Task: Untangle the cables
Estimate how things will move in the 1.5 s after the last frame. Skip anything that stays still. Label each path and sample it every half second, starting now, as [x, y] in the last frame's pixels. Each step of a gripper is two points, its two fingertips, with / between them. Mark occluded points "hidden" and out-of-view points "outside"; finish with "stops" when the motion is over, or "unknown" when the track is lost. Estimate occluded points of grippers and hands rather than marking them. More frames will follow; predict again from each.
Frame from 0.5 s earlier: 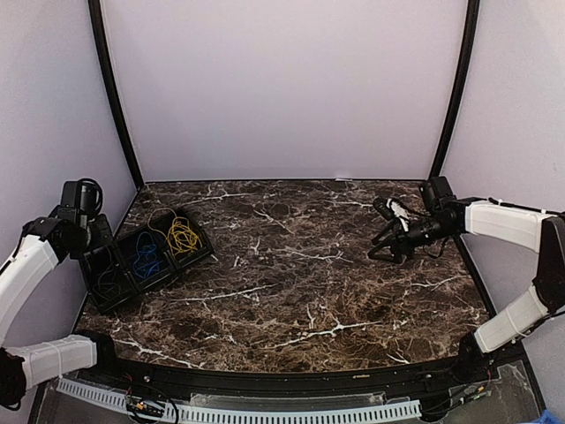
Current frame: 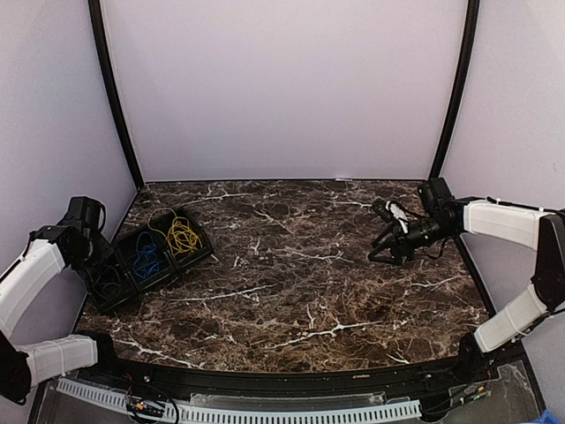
robot's left gripper: [98, 260]/[99, 260] [95, 270]/[97, 268] [84, 261]/[97, 249] [97, 223]/[111, 212]

